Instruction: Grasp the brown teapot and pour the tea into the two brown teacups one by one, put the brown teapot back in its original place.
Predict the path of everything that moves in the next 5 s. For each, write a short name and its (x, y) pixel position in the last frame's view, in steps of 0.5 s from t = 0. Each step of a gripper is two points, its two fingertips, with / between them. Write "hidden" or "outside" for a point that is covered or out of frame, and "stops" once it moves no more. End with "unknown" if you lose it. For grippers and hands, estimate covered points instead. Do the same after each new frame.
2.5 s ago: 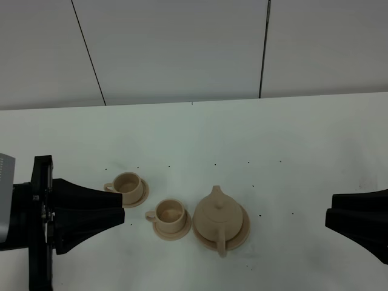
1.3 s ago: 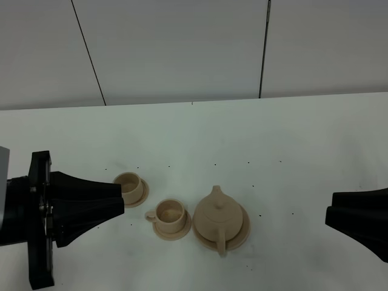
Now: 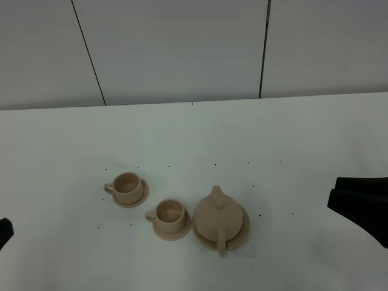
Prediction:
right gripper: (329, 198)/(336, 184) (329, 198)/(336, 184) (329, 198)/(336, 184) (329, 198)/(336, 184) (329, 198)/(336, 184) (328, 202)/(335, 187) (328, 202)/(335, 187) (328, 201)/(336, 186) (332, 188)/(339, 173) (346, 167)/(354, 155) (364, 151)/(372, 142)

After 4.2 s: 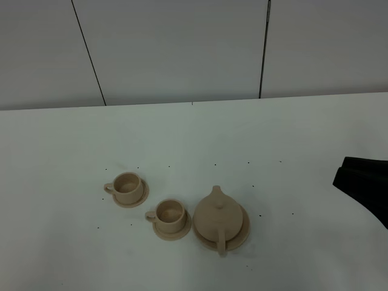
right gripper: (335, 176)/(343, 162) (353, 160)/(361, 150) (371, 145)/(380, 137) (364, 144)/(374, 138) (343, 152)/(355, 145) (339, 161)/(350, 153) (329, 169)/(340, 160) (320, 176)/(331, 166) (293, 188)/(303, 176) (284, 194)/(291, 179) (276, 205)/(282, 184)

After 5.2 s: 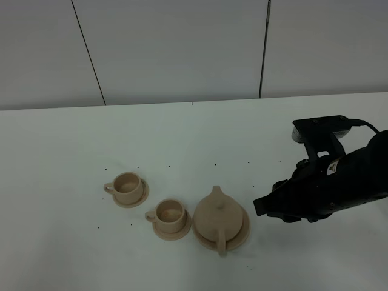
right gripper: (269, 212)/(275, 187) (253, 223)/(260, 197) (229, 241)/(245, 215) (222, 245)/(240, 222) (218, 249)/(236, 229) (216, 252)/(234, 233) (217, 255)/(233, 240) (220, 250)/(231, 242) (220, 247)/(229, 243) stops

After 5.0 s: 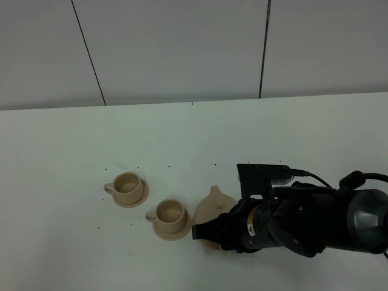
right gripper: (222, 246)/(227, 245) (223, 246)/(227, 245) (223, 246)/(228, 245) (224, 247)/(229, 246) (225, 247)/(230, 246) (226, 246)/(231, 245) (228, 245)/(233, 242) (229, 243)/(234, 239) stops

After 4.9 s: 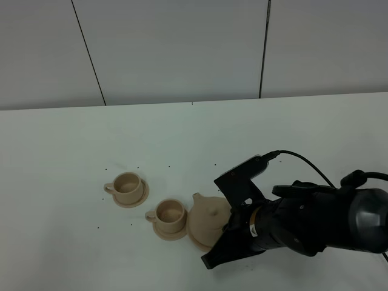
brown teapot: (213, 220) (216, 221) (218, 222) (219, 223) (223, 220) (227, 216) (228, 215) (225, 218) (218, 212) (211, 205) (197, 201)
right gripper: (230, 242)/(235, 238) (233, 242)/(237, 239) (234, 242)/(238, 239) (235, 242)/(240, 239) (240, 240)/(244, 236) (245, 236)/(249, 232) (247, 235)/(251, 231) (246, 235)/(250, 231) (242, 227)/(246, 223) (236, 221)/(240, 216) (223, 215)/(226, 211)

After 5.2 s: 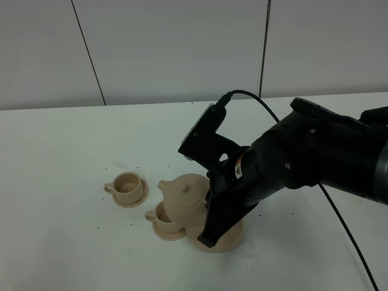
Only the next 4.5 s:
brown teapot: (187, 199) (181, 198) (168, 191) (164, 187) (165, 183) (160, 185) (158, 187) (156, 183) (154, 180) (148, 173)
right gripper: (214, 213)/(217, 209) (209, 211)/(212, 206) (196, 202)/(199, 197) (192, 196)/(195, 192) (192, 192)/(195, 187) (187, 193)/(190, 188) (186, 194)/(189, 189) (184, 189)/(187, 185) (183, 185)/(186, 180) (177, 180)/(180, 175)

